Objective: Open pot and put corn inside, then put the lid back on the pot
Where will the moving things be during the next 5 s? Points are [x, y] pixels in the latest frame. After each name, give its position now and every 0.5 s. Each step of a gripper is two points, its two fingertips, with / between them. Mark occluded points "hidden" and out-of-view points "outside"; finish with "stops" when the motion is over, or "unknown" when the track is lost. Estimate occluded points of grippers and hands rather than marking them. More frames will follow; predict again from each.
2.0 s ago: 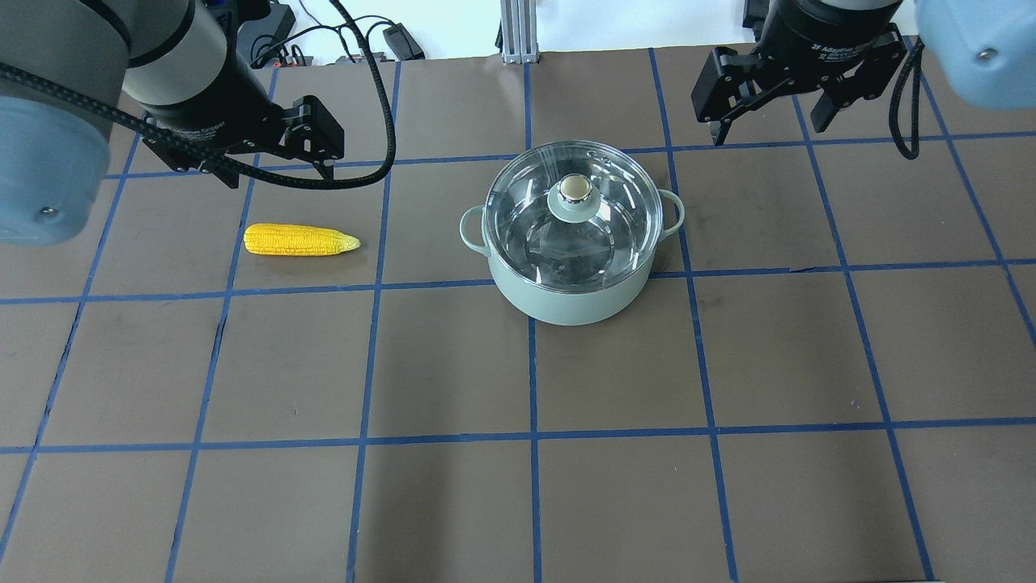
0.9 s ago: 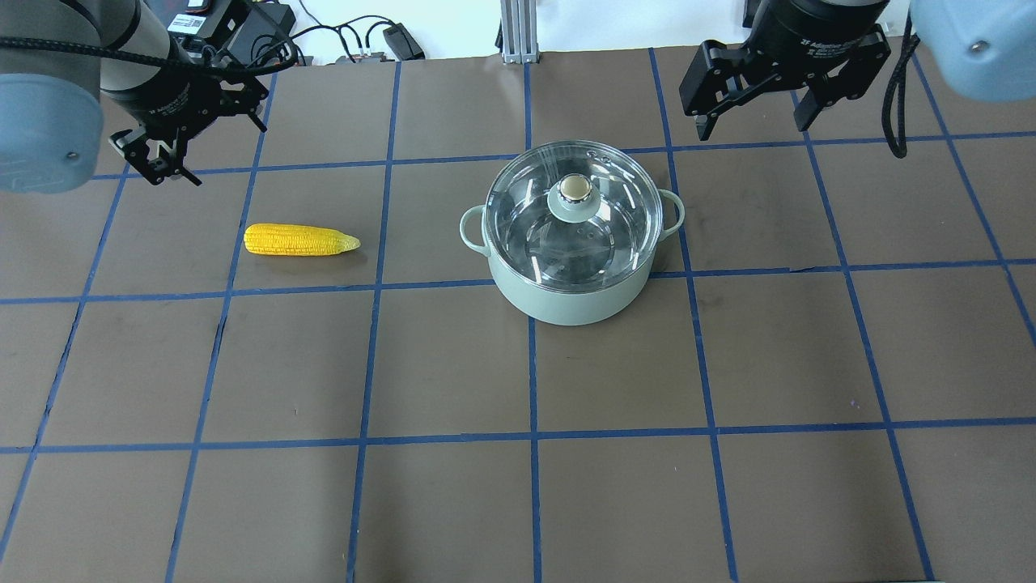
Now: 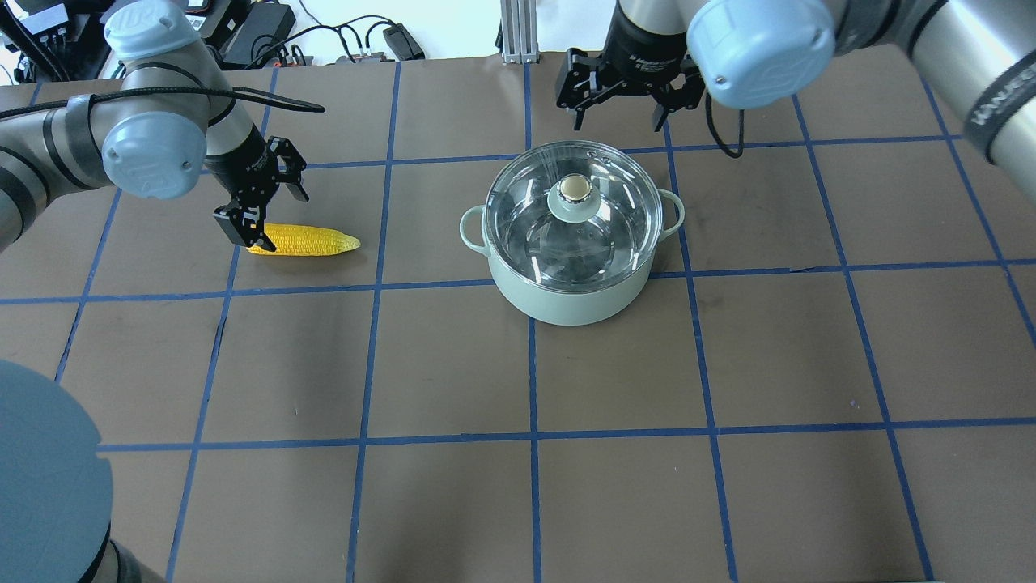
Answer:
yellow corn cob: [301, 240] [301, 240] [301, 240] [301, 239] [299, 231] [290, 222] [279, 200] [313, 179] [388, 165] [492, 167] [556, 181]
glass pot lid with knob: [573, 214] [573, 214] [573, 214] [573, 214] [571, 214] [572, 214] [573, 207] [594, 192] [711, 168] [862, 168] [913, 174]
robot's left gripper: [273, 246]/[302, 201] [279, 248]/[303, 203] [276, 255]/[297, 212] [281, 263]/[302, 221] [284, 241]/[293, 220] [275, 232]/[283, 216] [257, 210]/[263, 192] [289, 191]/[295, 172] [364, 175]/[368, 155] [473, 178]/[476, 156] [537, 191]/[540, 167]
robot's right gripper: [584, 124]/[657, 126] [547, 156]/[614, 161] [544, 177]/[608, 186] [545, 187]/[609, 197] [549, 192]/[604, 201] [559, 197]/[594, 203] [558, 189]/[593, 194] [575, 168]/[612, 173] [689, 144]/[729, 144] [854, 146]/[893, 141] [901, 155]/[940, 148]

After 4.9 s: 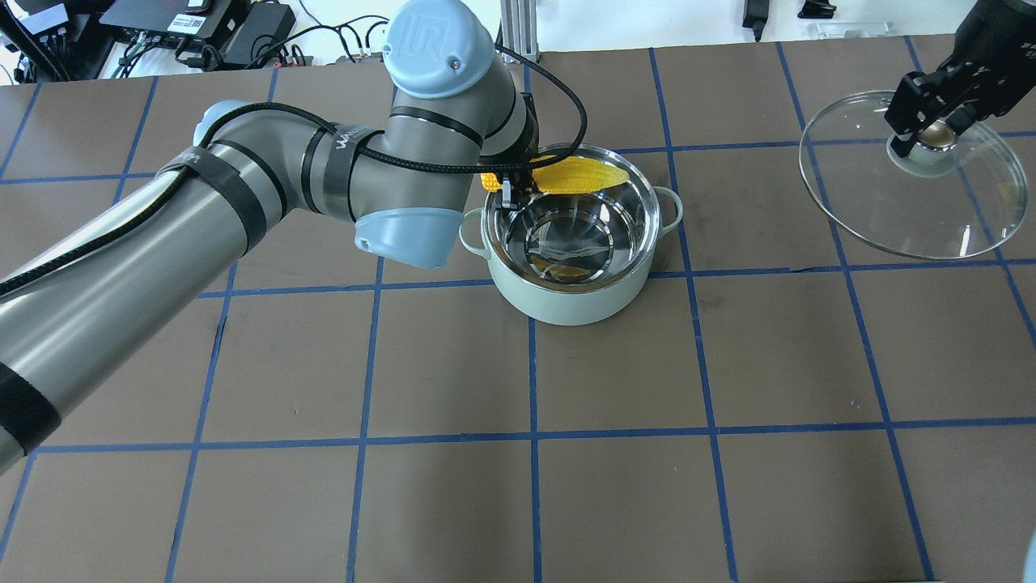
yellow corn cob: [555, 177] [563, 201] [570, 225] stops
glass pot lid with knob: [913, 173] [910, 176] [908, 178] [899, 175] [820, 171] [731, 181] [641, 191] [583, 199] [580, 203] stops
robot's left gripper: [532, 186]/[534, 163] [547, 215]/[550, 193] [550, 219]/[553, 172] [553, 206]/[568, 142] [490, 160]/[524, 100] [387, 130]/[437, 85] [284, 136]/[350, 116] [235, 157]/[311, 143] [234, 166]/[311, 152] [236, 163]/[314, 149] [238, 159]/[316, 145]
robot's right gripper: [901, 154]/[940, 147] [900, 158]/[938, 151] [897, 158]/[935, 151] [891, 153]/[930, 148] [801, 146]/[843, 143] [669, 142]/[708, 143] [594, 160]/[631, 162] [565, 180]/[601, 181] [560, 186]/[595, 188] stops

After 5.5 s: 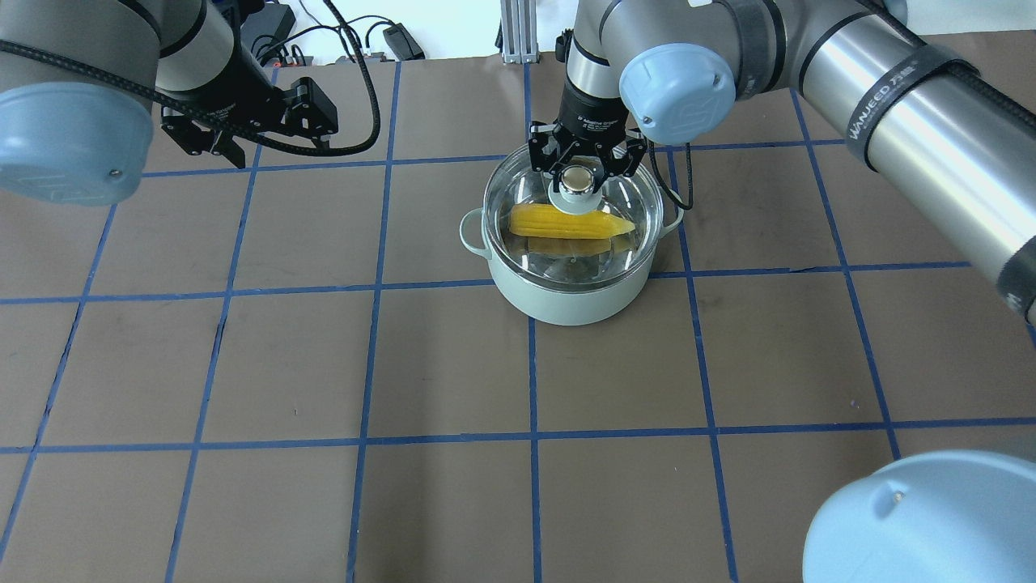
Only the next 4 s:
robot's right gripper: [559, 191]/[594, 193] [559, 194]/[594, 197] [559, 193]/[594, 196] [549, 191]/[607, 197] [569, 165]/[638, 164] [699, 143]/[779, 135] [735, 147]/[822, 136] stops

